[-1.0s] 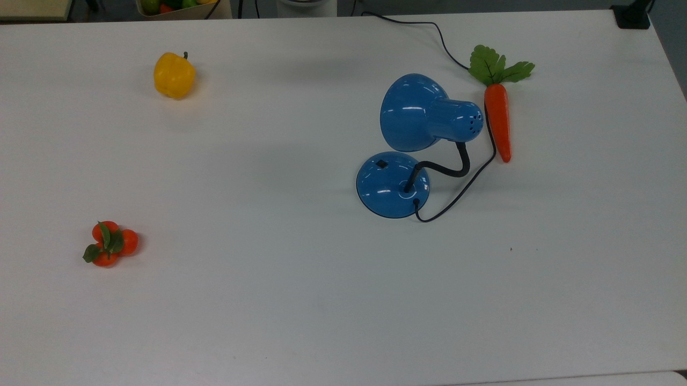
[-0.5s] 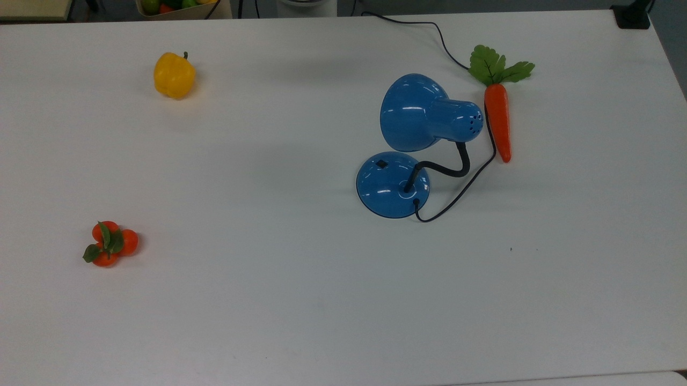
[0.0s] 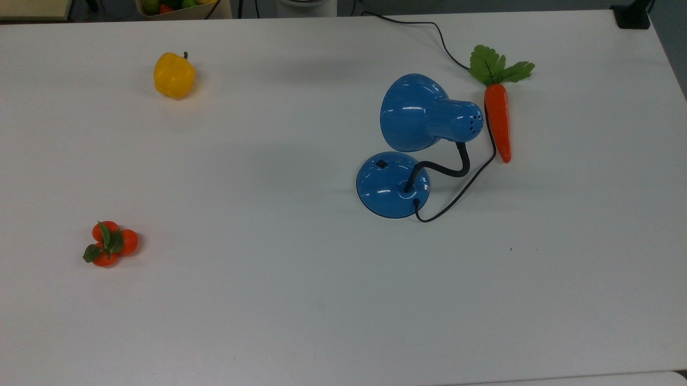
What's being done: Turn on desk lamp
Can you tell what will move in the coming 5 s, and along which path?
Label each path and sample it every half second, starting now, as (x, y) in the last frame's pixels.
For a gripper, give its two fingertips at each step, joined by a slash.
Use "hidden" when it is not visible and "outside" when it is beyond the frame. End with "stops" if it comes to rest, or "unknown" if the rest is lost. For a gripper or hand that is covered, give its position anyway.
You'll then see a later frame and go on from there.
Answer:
gripper: outside outside outside (228, 2)/(229, 2) (269, 40)/(270, 40) (317, 82)/(317, 82) (341, 117)/(342, 117) (364, 149)/(364, 148) (378, 159)/(378, 159) (380, 168)/(380, 168) (382, 170)/(382, 170)

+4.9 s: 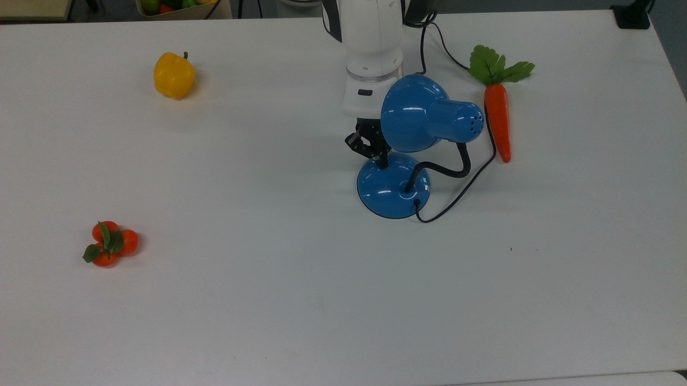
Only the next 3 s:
gripper: (381, 170)/(382, 170) (383, 172)/(383, 171) (383, 173)/(383, 173) (356, 155)/(357, 155) (293, 107)/(294, 107) (246, 30)/(246, 30) (208, 7)/(253, 9)

